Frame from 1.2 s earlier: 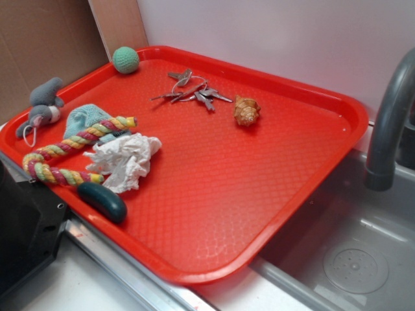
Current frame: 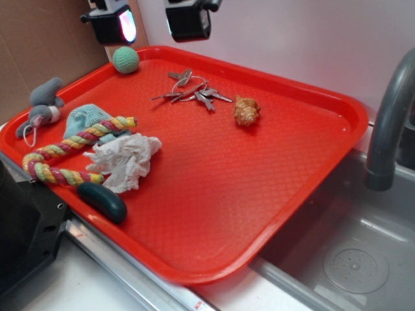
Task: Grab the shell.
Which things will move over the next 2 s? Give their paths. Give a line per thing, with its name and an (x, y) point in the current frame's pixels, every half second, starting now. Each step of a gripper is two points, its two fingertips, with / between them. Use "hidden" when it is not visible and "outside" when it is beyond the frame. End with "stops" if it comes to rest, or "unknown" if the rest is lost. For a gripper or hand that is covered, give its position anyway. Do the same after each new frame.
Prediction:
brown spiral shell: (246, 111) (246, 111) (246, 111) (242, 109) (224, 103)
robot's right gripper: (135, 49)/(194, 43) (146, 92)/(195, 88) (175, 96)/(225, 89) (212, 108)/(262, 105) (236, 118)/(273, 118)

